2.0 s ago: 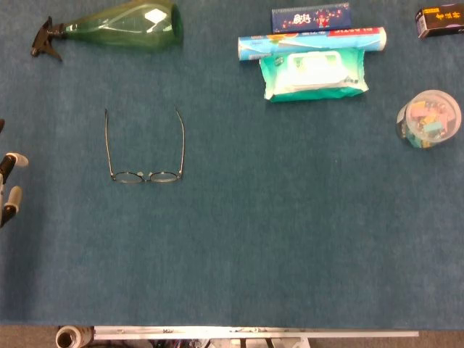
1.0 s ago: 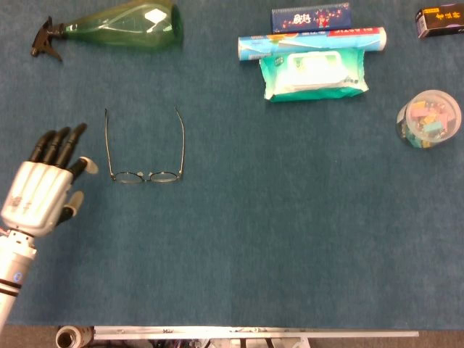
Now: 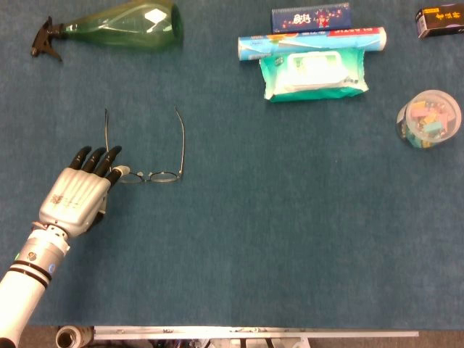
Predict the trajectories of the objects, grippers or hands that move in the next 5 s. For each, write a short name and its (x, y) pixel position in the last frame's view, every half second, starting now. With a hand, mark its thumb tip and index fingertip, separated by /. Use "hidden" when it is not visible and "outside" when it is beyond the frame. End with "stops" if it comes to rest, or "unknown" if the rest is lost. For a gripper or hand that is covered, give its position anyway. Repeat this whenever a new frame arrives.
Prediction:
thin-framed eyeglasses: (145, 156) (145, 156) (144, 156) (143, 158) (141, 169) (141, 192) stops
five-fingered robot hand: (104, 196)/(128, 171) (106, 201)/(130, 167) (107, 203)/(131, 169) (109, 207)/(132, 174) (110, 220)/(136, 186) (107, 236)/(133, 200) (95, 239)/(120, 203) (65, 220)/(85, 181) (49, 192)/(66, 148) (56, 172)/(65, 121) (73, 169)/(81, 118)

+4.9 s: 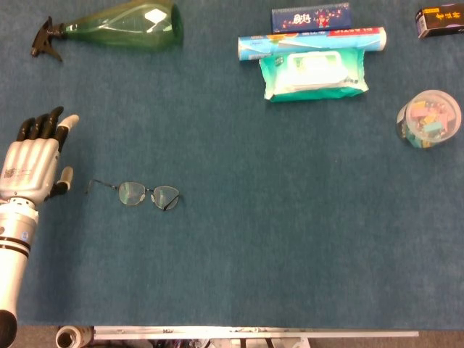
thin-framed eyeglasses: (141, 195) (141, 195) (145, 195) (148, 197) (149, 200) (144, 204) stops
five-fingered robot hand: (69, 169)/(77, 118) (89, 168)/(99, 117) (107, 172)/(120, 122) (122, 180)/(137, 132) (133, 188)/(151, 142) (137, 194)/(156, 150) (136, 198)/(154, 155) (131, 198)/(149, 155) (119, 187)/(134, 139) (122, 180)/(135, 127) (154, 190)/(173, 138)

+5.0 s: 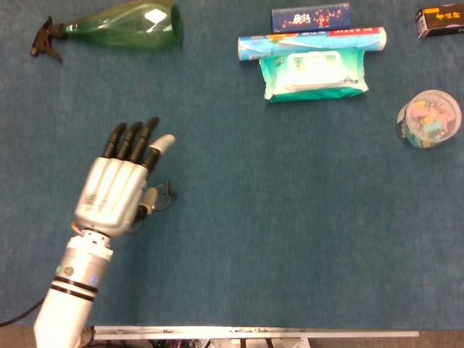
thin-framed eyeglasses: (145, 206) hidden hidden hidden (145, 206) (145, 206) hidden (153, 207) (154, 202) hidden hidden
five-fingered robot hand: (154, 190)/(173, 138) (173, 187)/(195, 137) (175, 181)/(200, 130) (178, 188)/(210, 134) (184, 190)/(223, 138) (180, 191)/(218, 139) (166, 190)/(199, 133) (152, 192)/(181, 133) (148, 201)/(176, 144) (159, 210)/(191, 157) (159, 205)/(194, 150)

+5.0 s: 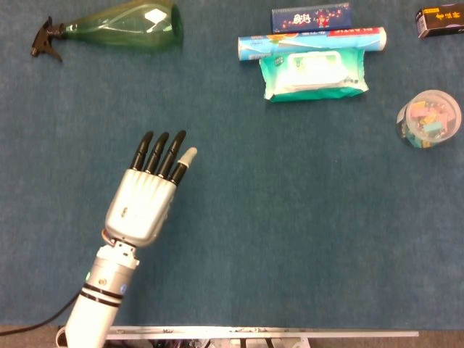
five-fingered robot hand: (160, 204)/(194, 150) (161, 190)/(188, 129) (160, 190)/(184, 128) (152, 194)/(172, 131) (145, 201)/(163, 138) (142, 209)/(158, 148) (146, 216)/(165, 156) (147, 218)/(166, 158) (138, 207)/(155, 146) (135, 208)/(149, 149) (90, 202)/(103, 136)

